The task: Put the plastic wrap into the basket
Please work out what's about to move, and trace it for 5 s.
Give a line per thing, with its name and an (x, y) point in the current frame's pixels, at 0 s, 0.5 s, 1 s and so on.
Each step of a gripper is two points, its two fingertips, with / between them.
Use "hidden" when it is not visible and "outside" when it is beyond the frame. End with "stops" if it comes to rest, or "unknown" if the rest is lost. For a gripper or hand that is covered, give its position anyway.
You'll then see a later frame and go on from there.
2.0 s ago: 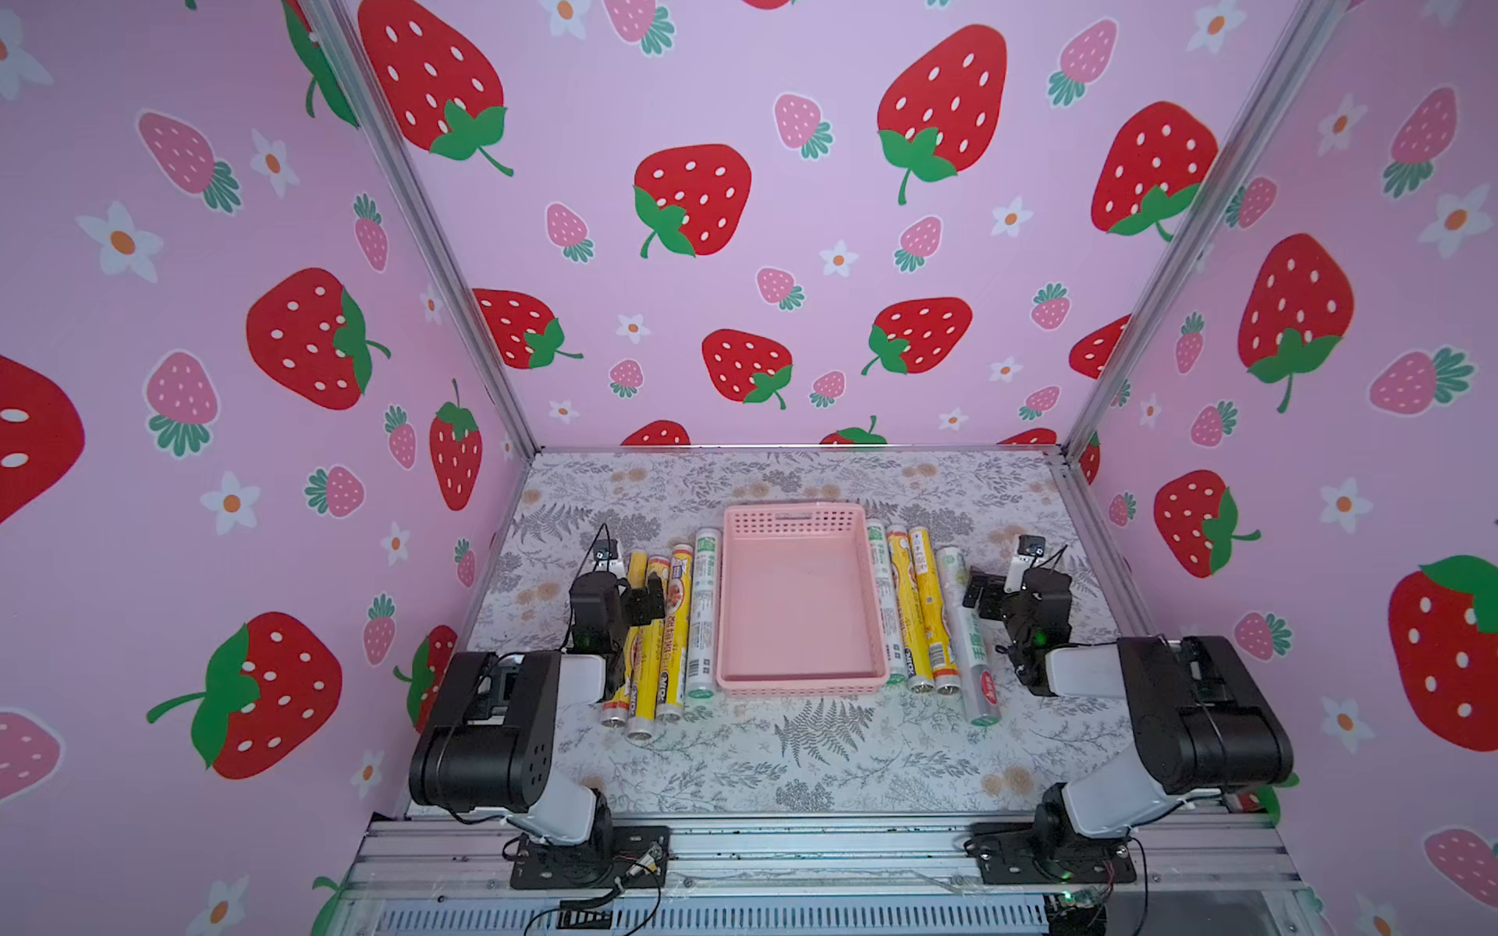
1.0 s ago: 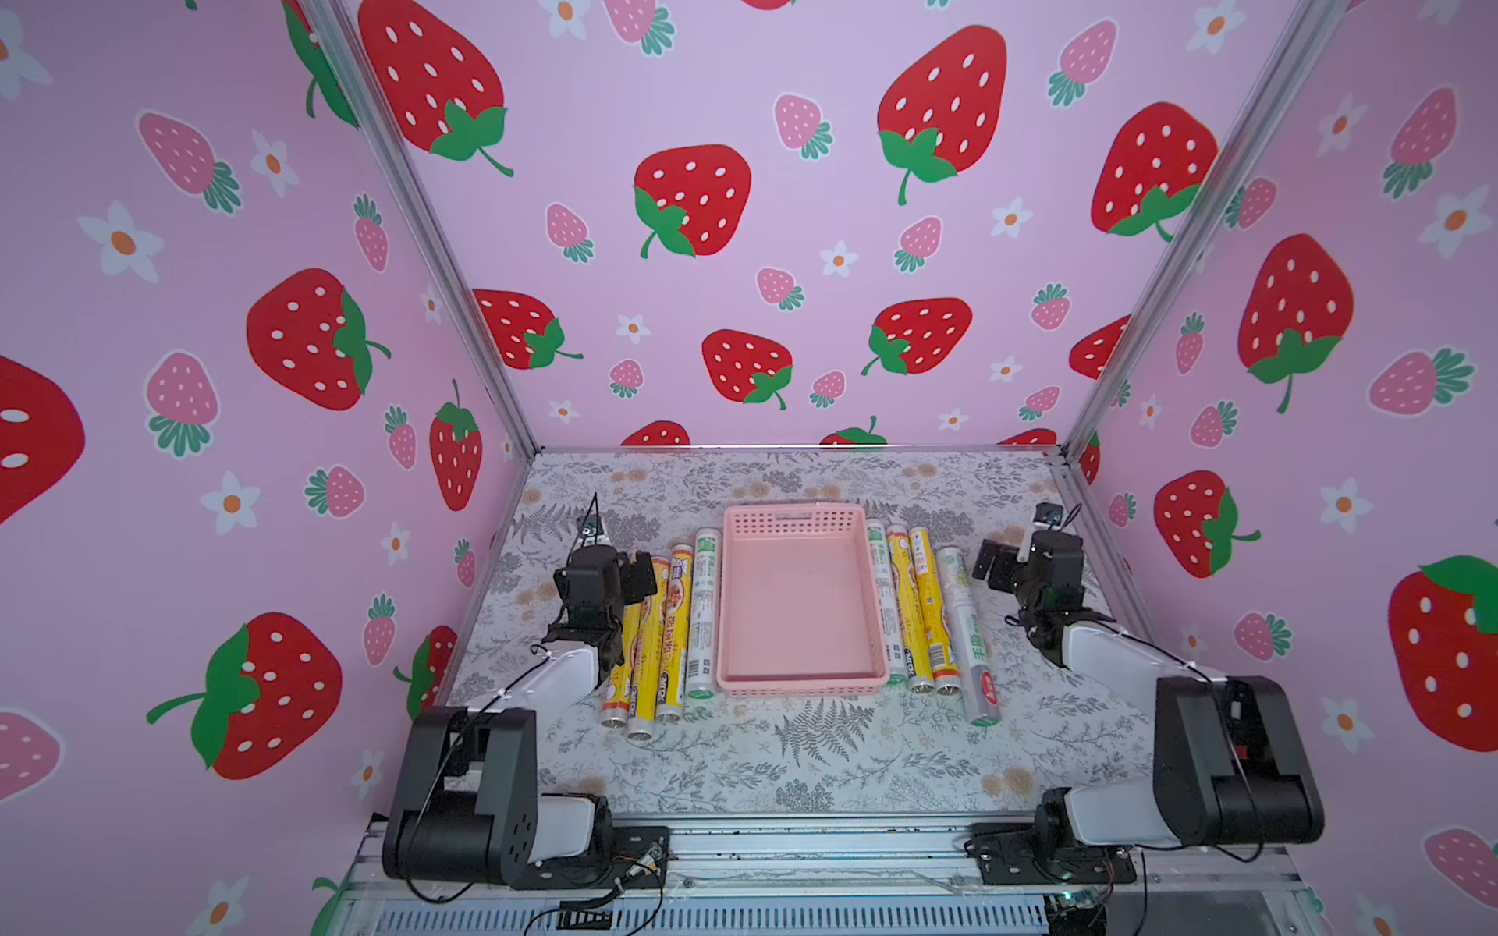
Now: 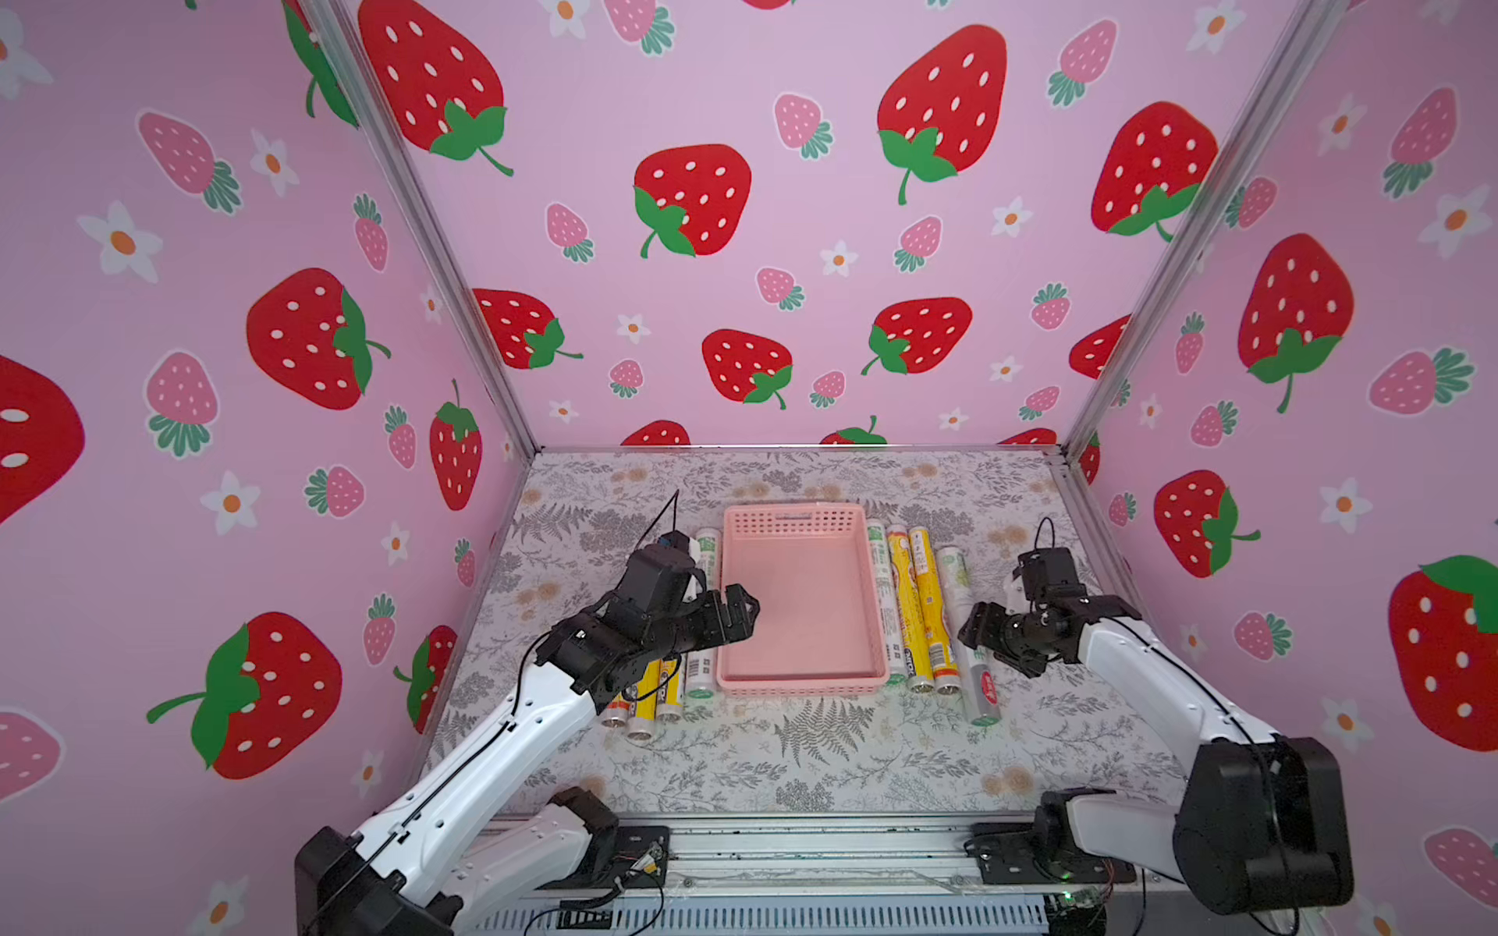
pale green wrap roll with red label: (967, 632) (967, 632) (972, 624) (981, 614) (983, 609) (987, 606) (999, 592) (924, 577) (863, 583) (847, 589) (849, 590)
left gripper: (742, 590)/(751, 632) (755, 594)/(762, 636) (764, 598)/(769, 642) (772, 599)/(777, 643) (778, 599)/(781, 645) (778, 595)/(781, 644) (805, 599)/(808, 648) (821, 591)/(822, 640) (785, 599)/(786, 646) (775, 606)/(777, 650) (775, 611)/(779, 655)
right gripper: (960, 639)/(981, 608) (960, 641)/(983, 615) (960, 633)/(985, 619) (965, 625)/(992, 620) (969, 619)/(995, 618) (973, 620)/(999, 620) (983, 601)/(1011, 601) (909, 591)/(937, 591) (847, 603)/(875, 603) (831, 608)/(859, 608) (831, 608)/(861, 608)

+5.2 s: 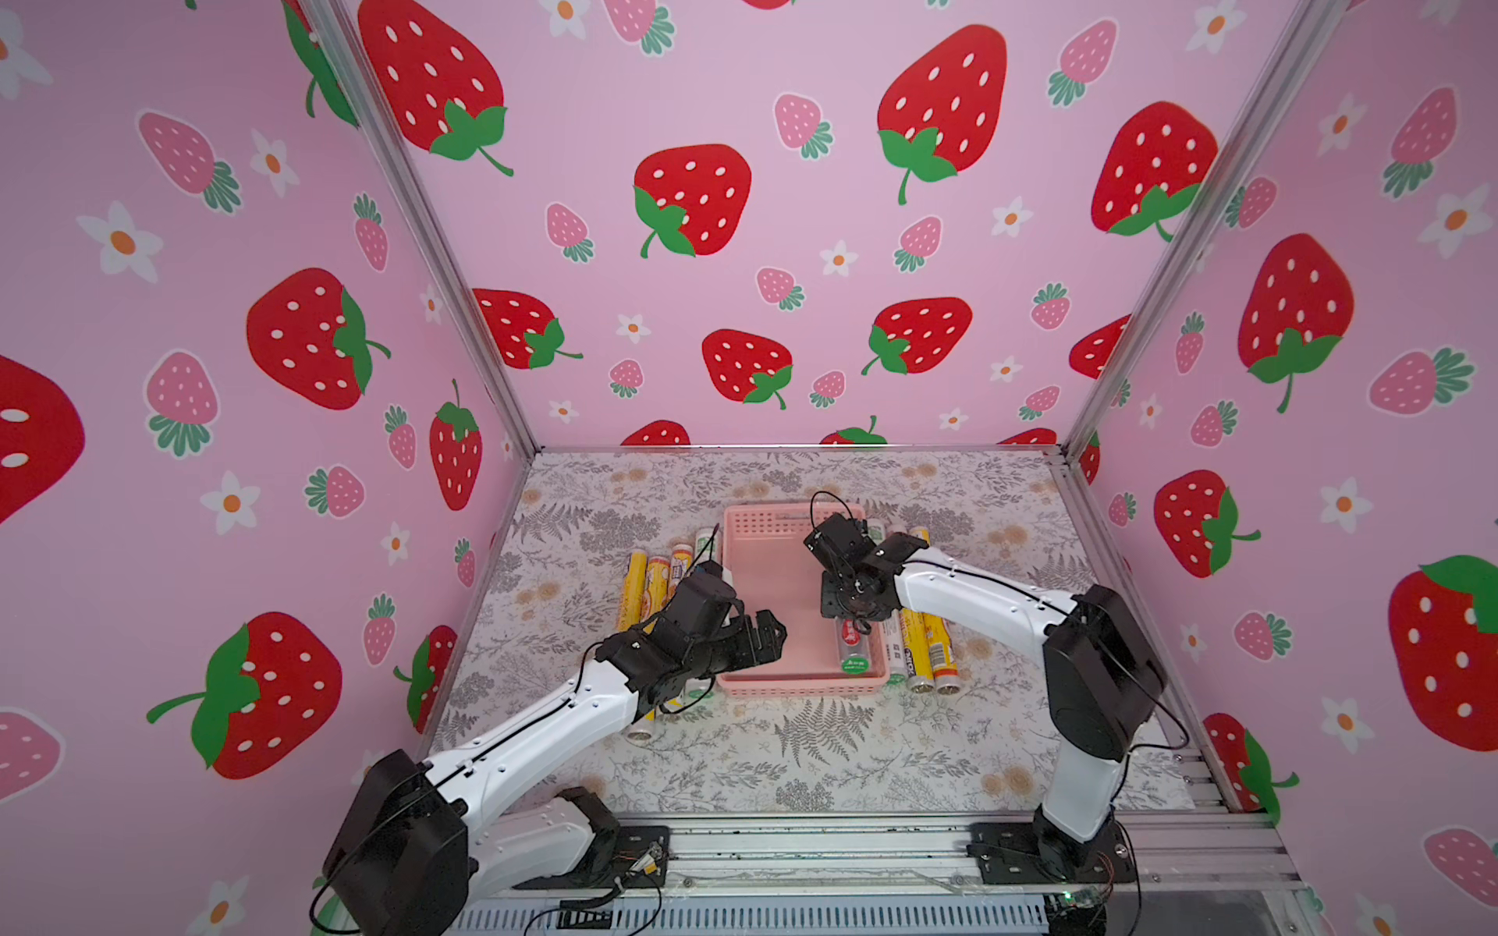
yellow wrap roll with red end: (932, 608) (932, 608) (932, 608) (932, 608) (932, 608) (932, 608) (932, 608) (933, 607) (942, 605) (967, 592) (946, 570)
left gripper: (775, 613)/(779, 658) (775, 611)/(779, 653) (764, 608)/(771, 651) (754, 609)/(760, 653) (771, 617)/(776, 662) (810, 604)/(814, 651) (835, 611)/(838, 658) (830, 607)/(835, 654) (830, 608)/(835, 654) (830, 598)/(834, 644) (806, 586)/(810, 636)
right gripper: (831, 608)/(861, 608) (822, 611)/(857, 611) (815, 609)/(852, 609) (802, 598)/(842, 598) (802, 608)/(837, 604) (859, 585)/(880, 562) (935, 636)/(957, 612) (932, 636)/(956, 622) (935, 634)/(961, 629) (953, 627)/(978, 625) (930, 611)/(956, 610)

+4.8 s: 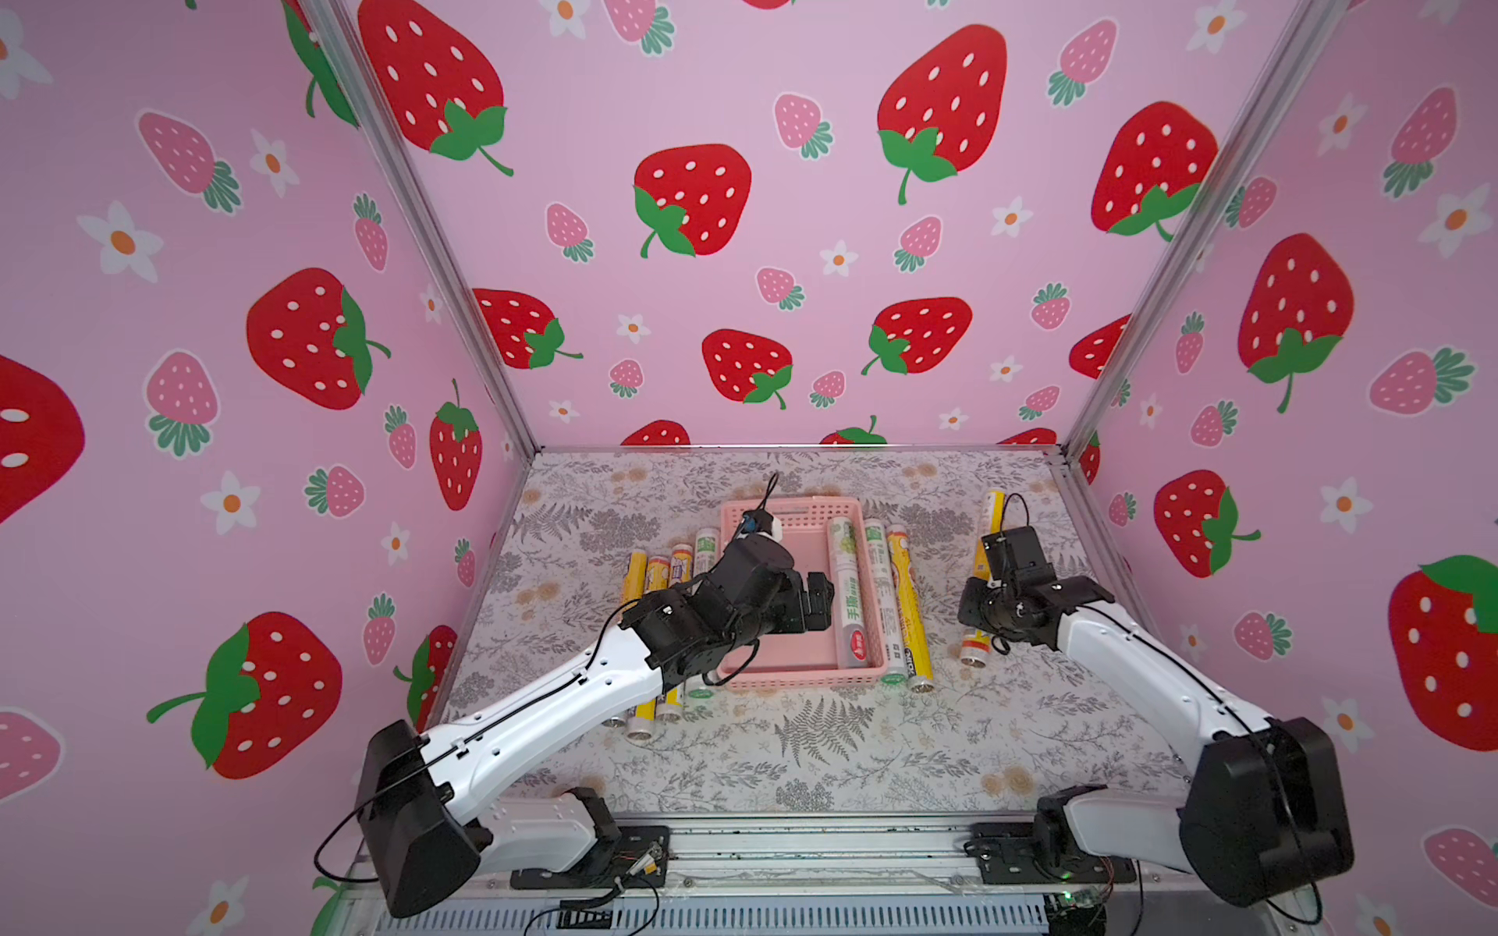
yellow wrap roll with red end: (985, 576) (887, 562) (844, 575) (825, 588) (818, 592) stops
yellow wrap roll with dark label: (908, 608) (908, 608) (908, 608) (908, 608) (908, 608) (910, 608) (910, 608) (910, 608) (915, 607) (928, 604) (944, 602)
left gripper: (824, 578)/(829, 627) (779, 599)/(782, 648) (763, 606)/(768, 652) (758, 611)/(763, 656) (759, 613)/(764, 657) (768, 608)/(772, 653) (810, 590)/(815, 629) (840, 587)/(845, 625) (832, 592)/(835, 632) (792, 599)/(797, 645) (766, 605)/(773, 652)
right gripper: (967, 615)/(992, 615) (875, 604)/(901, 601) (832, 615)/(858, 615) (811, 630)/(838, 628) (805, 633)/(836, 630) (805, 622)/(838, 620) (903, 604)/(925, 578) (922, 629)/(943, 604) (909, 626)/(935, 614) (919, 623)/(945, 615) (929, 624)/(957, 621)

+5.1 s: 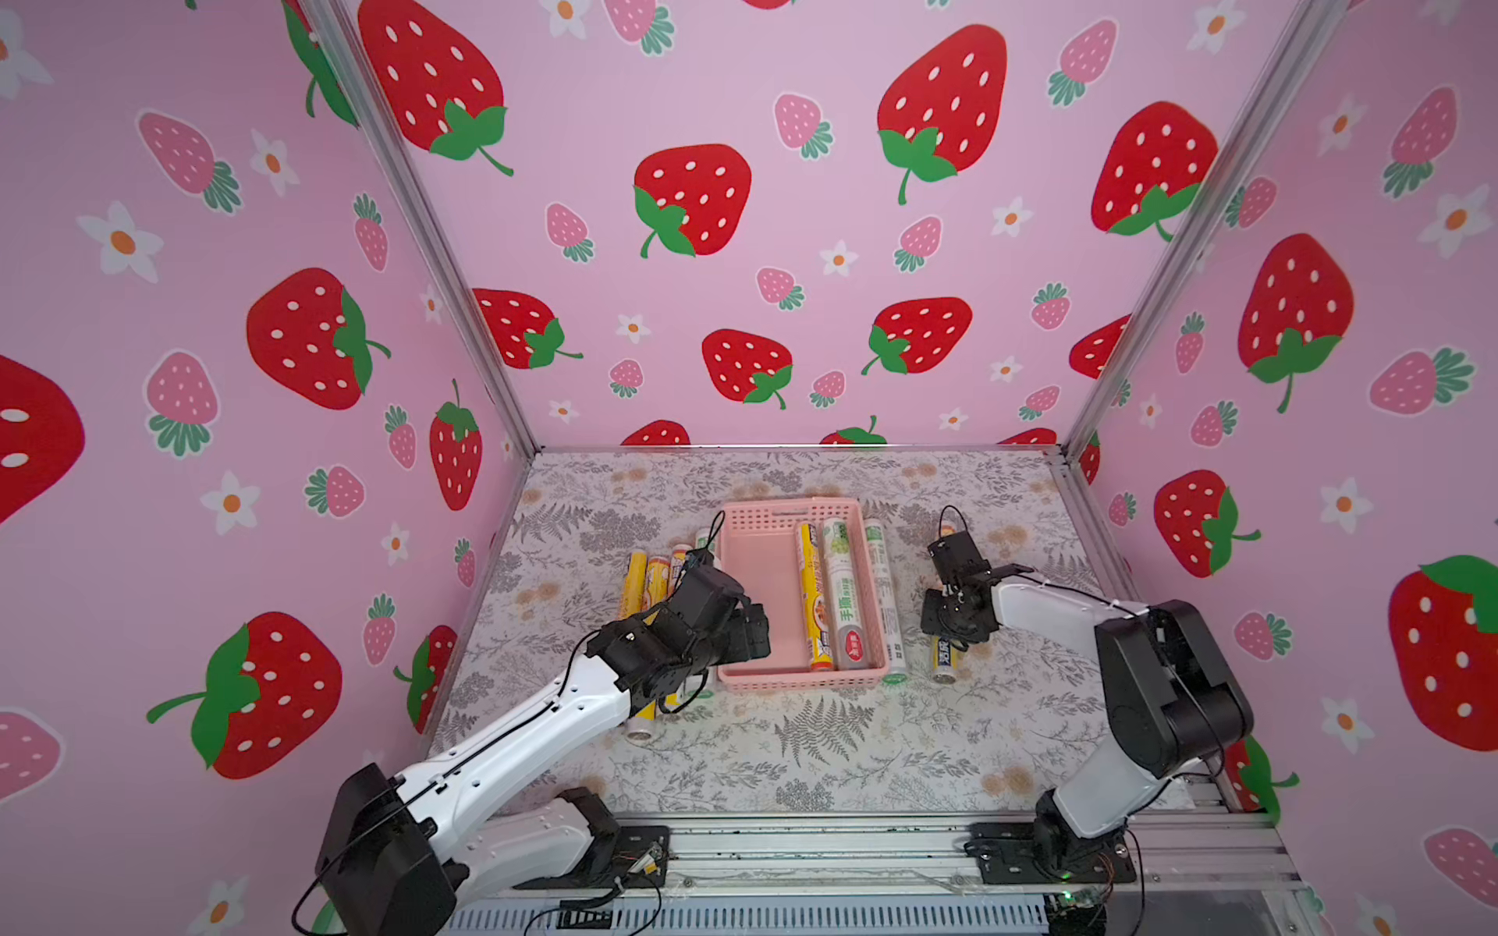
yellow wrap roll with dark label: (948, 601) (938, 569) (877, 557) (810, 581) (789, 590) stops
left gripper: (761, 606)/(768, 653) (775, 594)/(779, 642) (764, 592)/(770, 640) (724, 616)/(732, 661) (716, 624)/(725, 669) (710, 623)/(719, 669) (715, 627)/(725, 673) (740, 621)/(747, 665) (784, 593)/(791, 634) (816, 586)/(822, 624) (828, 581)/(833, 619)
right gripper: (932, 625)/(960, 622) (924, 599)/(950, 597) (864, 587)/(891, 584) (798, 606)/(825, 604) (777, 619)/(803, 617) (775, 628)/(803, 626) (771, 634)/(803, 631) (792, 618)/(823, 610) (880, 604)/(899, 574) (888, 613)/(908, 587) (884, 613)/(908, 596)

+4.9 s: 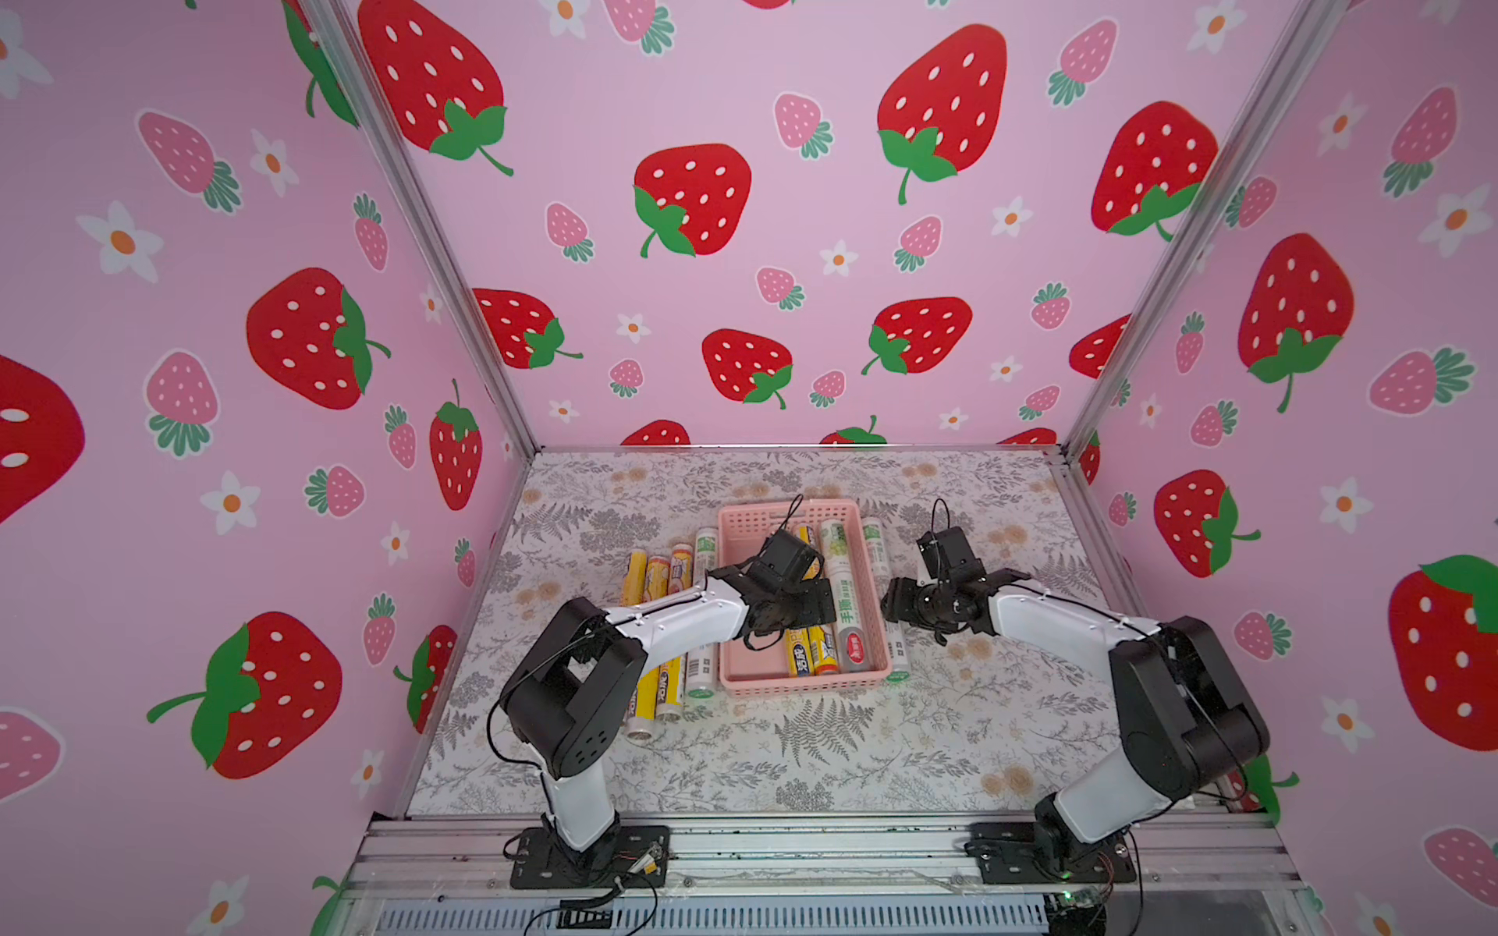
white and green wrap roll: (885, 599) (892, 594) (903, 587) (916, 589) (942, 607) (926, 547) (820, 582) (786, 589) (773, 595) (763, 598) (744, 604)
left gripper: (829, 583)/(833, 620) (826, 576)/(831, 618) (791, 597)/(796, 641) (781, 597)/(786, 645) (775, 601)/(782, 650) (779, 586)/(784, 635) (707, 624)/(716, 669) (702, 627)/(712, 671) (702, 625)/(714, 669) (702, 625)/(714, 669) (693, 617)/(705, 661)
right gripper: (882, 613)/(906, 594) (890, 613)/(913, 599) (894, 618)/(922, 608) (906, 619)/(934, 615) (928, 638)/(956, 635) (912, 584)/(940, 582) (810, 615)/(838, 611) (774, 631)/(802, 627) (758, 637)/(789, 635) (747, 642)/(779, 638) (741, 636)/(775, 628)

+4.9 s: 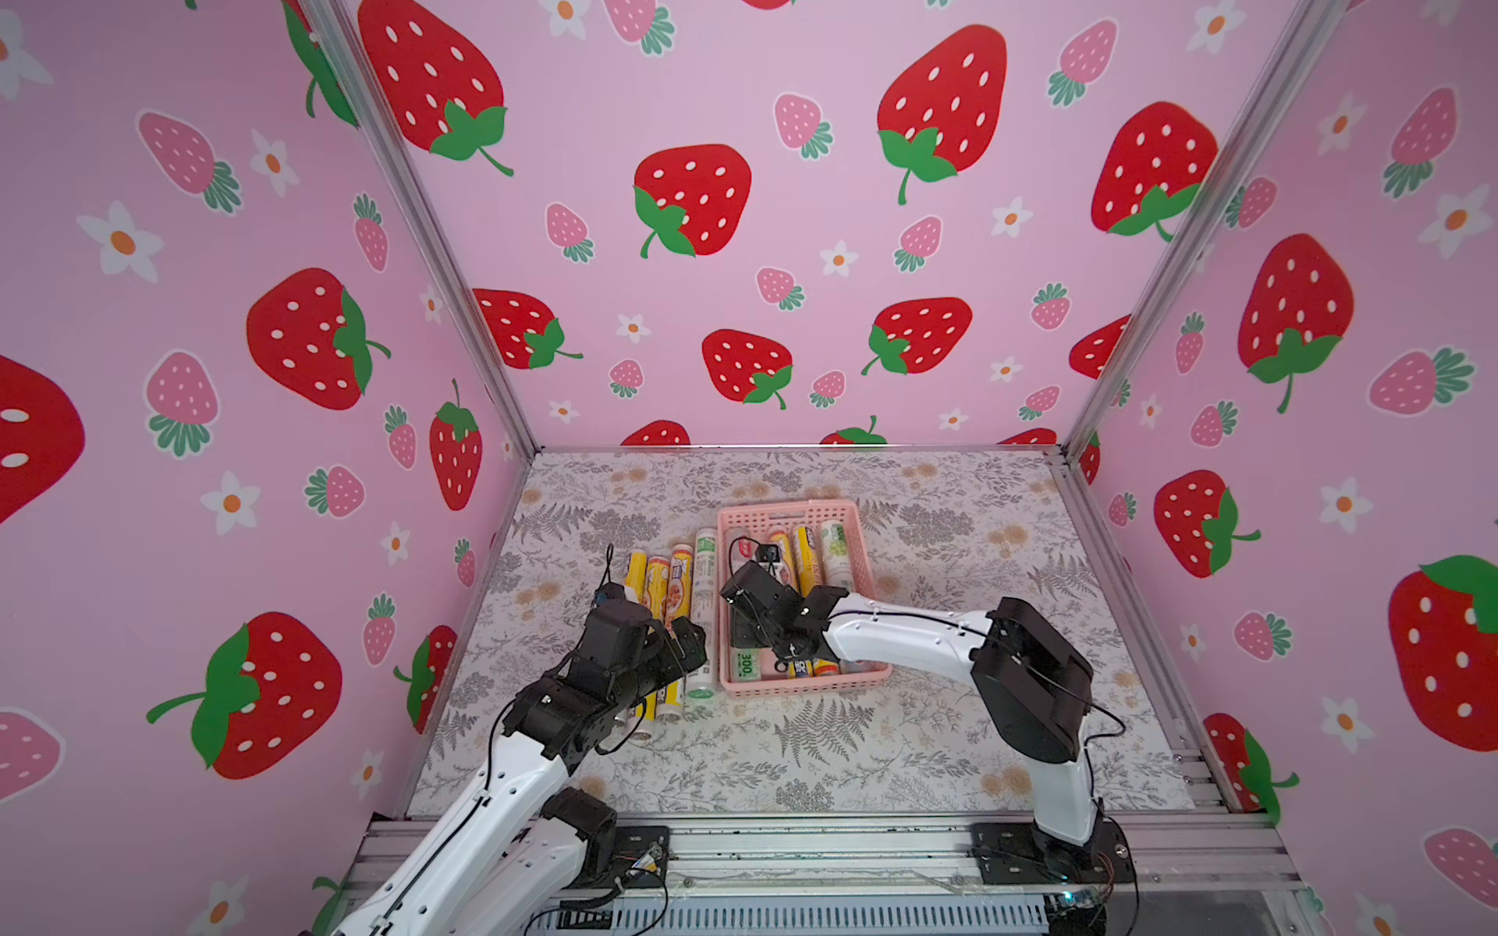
white and green wrap roll: (702, 613) (702, 613) (702, 613) (702, 613) (702, 613) (702, 613) (698, 608) (690, 590) (709, 578) (746, 578) (754, 592)
yellow wrap roll with red end: (625, 636) (625, 636) (625, 636) (625, 636) (620, 636) (610, 636) (600, 636) stops
left gripper: (693, 620)/(705, 665) (691, 597)/(705, 640) (695, 609)/(709, 645) (694, 622)/(714, 646) (689, 628)/(716, 640) (689, 631)/(716, 639) (688, 632)/(712, 637) (681, 617)/(706, 622) (698, 608)/(723, 613) (734, 606)/(760, 611) (742, 620)/(770, 622)
right gripper: (733, 639)/(770, 634) (793, 618)/(809, 587) (825, 630)/(833, 593) (841, 641)/(846, 602) (841, 646)/(845, 606) (832, 649)/(834, 609) (828, 642)/(830, 600) (827, 628)/(827, 586) (838, 620)/(836, 578) (849, 624)/(846, 582) (847, 629)/(845, 587)

